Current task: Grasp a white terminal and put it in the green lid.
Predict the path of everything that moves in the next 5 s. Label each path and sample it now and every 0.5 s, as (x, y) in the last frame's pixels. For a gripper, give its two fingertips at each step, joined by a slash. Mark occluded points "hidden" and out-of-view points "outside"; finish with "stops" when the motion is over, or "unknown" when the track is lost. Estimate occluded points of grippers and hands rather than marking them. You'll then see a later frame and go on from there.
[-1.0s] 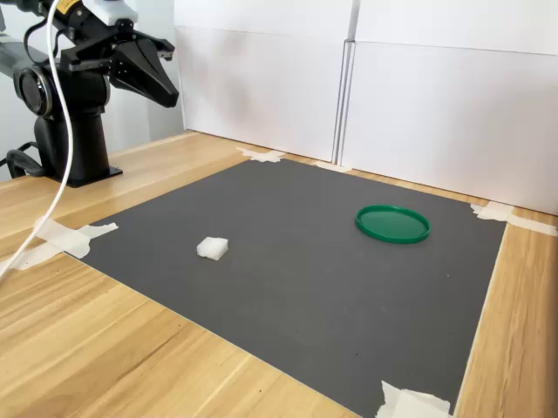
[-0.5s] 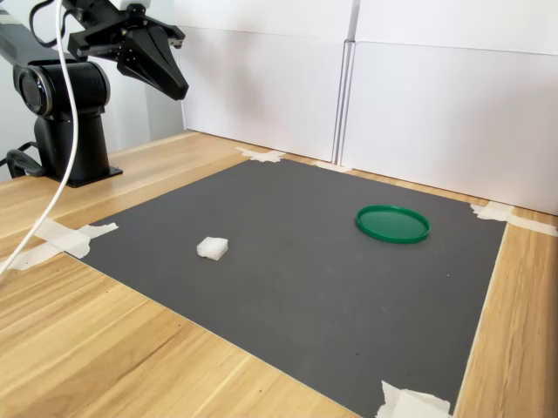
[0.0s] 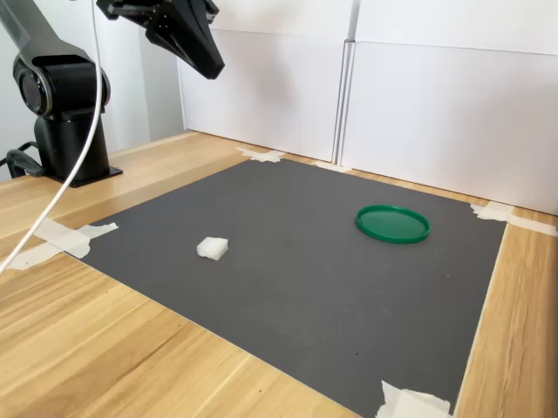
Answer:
black robot gripper: (214, 74)/(217, 76) (230, 96)/(234, 98) (243, 95)/(245, 98) (255, 94)/(257, 97) (243, 101)/(256, 108) (229, 118)/(251, 130) (208, 170)/(226, 190) (196, 202)/(210, 227) (221, 208)/(228, 233) (219, 220)/(226, 246) (215, 233)/(221, 259)

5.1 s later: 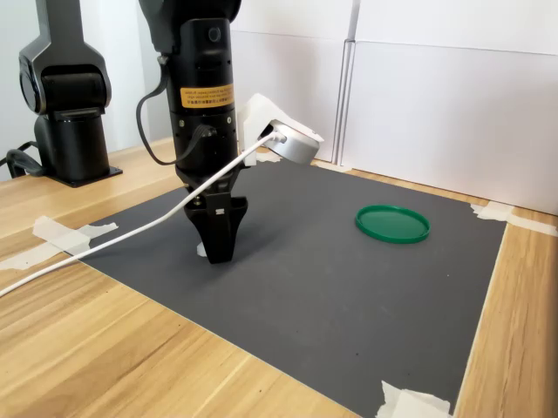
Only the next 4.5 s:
white terminal block: (213, 248) (213, 248) (211, 245) (219, 202) (295, 203) (372, 204) (389, 215) stops
black robot gripper: (214, 235)/(221, 261) (213, 238)/(217, 258) (213, 240)/(216, 253) (221, 197)/(226, 208) (293, 198)/(305, 209) (365, 198)/(384, 209) (381, 196)/(409, 209) (357, 125)/(371, 133) (281, 115)/(289, 119) (195, 123)/(200, 125)

